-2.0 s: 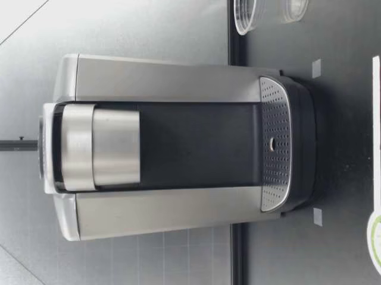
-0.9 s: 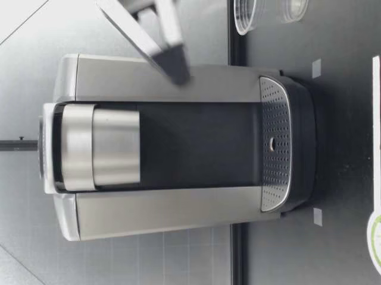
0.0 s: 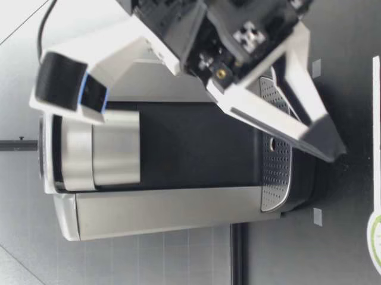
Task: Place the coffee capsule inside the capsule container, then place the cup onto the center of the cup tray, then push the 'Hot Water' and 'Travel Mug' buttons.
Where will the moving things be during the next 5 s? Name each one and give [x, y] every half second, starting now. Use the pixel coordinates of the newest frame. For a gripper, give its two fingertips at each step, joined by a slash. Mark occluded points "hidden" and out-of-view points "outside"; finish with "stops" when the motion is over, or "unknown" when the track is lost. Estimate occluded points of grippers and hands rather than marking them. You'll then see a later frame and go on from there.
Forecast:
white coffee capsule: [379, 245] [379, 245] [379, 245] [379, 245] [378, 244] [378, 242] [327, 244] [243, 250] [204, 250] [199, 249] [199, 249]
silver coffee machine lid with handle: [67, 148] [67, 148] [67, 148] [67, 148] [67, 148] [67, 148] [67, 148] [67, 148] [66, 148] [50, 148] [39, 148]
right gripper: [341, 156]/[335, 158] [367, 177]/[361, 179] [380, 188]/[376, 190] [380, 192]/[380, 194] [380, 195]/[380, 198] [380, 195]/[380, 198] [290, 182]/[291, 183] [140, 161]/[141, 159] [77, 159]/[79, 157] [15, 145]/[17, 143] [0, 126]/[0, 123]
left gripper: outside [379, 273]/[380, 284] [370, 252]/[380, 284] [376, 233]/[380, 279] [377, 223]/[380, 271] [377, 224]/[380, 269] [316, 231]/[328, 267] [216, 242]/[241, 265] [174, 250]/[201, 266] [168, 252]/[195, 266] [168, 252]/[195, 266]

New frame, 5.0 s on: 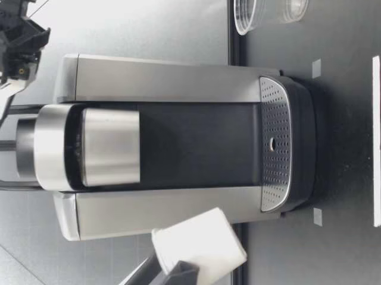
white coffee capsule: [199, 249] [199, 249] [182, 242] [107, 205] [31, 168] [12, 153] [29, 152] [37, 152] [48, 150] [61, 148] [65, 147]
silver coffee machine lid with handle: [39, 148] [27, 148] [21, 148] stops
right gripper: [0, 126]/[0, 123] [0, 98]/[0, 95] [0, 122]/[2, 120] outside outside outside outside outside outside outside outside
left gripper: [168, 252]/[195, 266] [168, 252]/[195, 265] [152, 246]/[176, 256] [89, 208]/[103, 222] [25, 171]/[29, 187] [2, 153]/[17, 170] [5, 148]/[46, 163] [13, 145]/[58, 159] [24, 143]/[73, 155] [13, 150]/[58, 162] [13, 154]/[56, 167]

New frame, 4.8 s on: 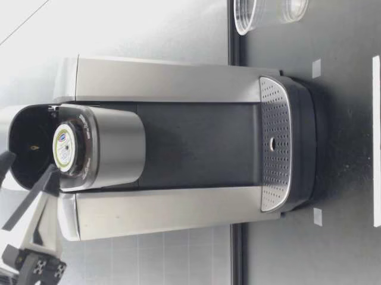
silver coffee machine lid with handle: [21, 148] [21, 148] [21, 148] [22, 148] [25, 148] [45, 148] [51, 148] [66, 148] stops
right gripper: outside outside [0, 65]/[0, 62] [5, 100]/[7, 97] [7, 125]/[10, 122] [0, 110]/[0, 107] [2, 111]/[5, 110] [33, 116]/[37, 115] outside outside outside

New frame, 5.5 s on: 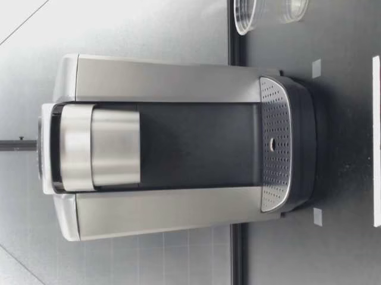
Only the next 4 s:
clear plastic cup: [269, 4] [254, 17] [241, 37] [238, 83] [236, 129] [239, 139] [243, 136] stops
right gripper: outside outside outside outside [214, 106]/[219, 101] [219, 107]/[224, 103] [215, 110]/[229, 96] [199, 84]/[213, 71] [114, 50]/[125, 46]

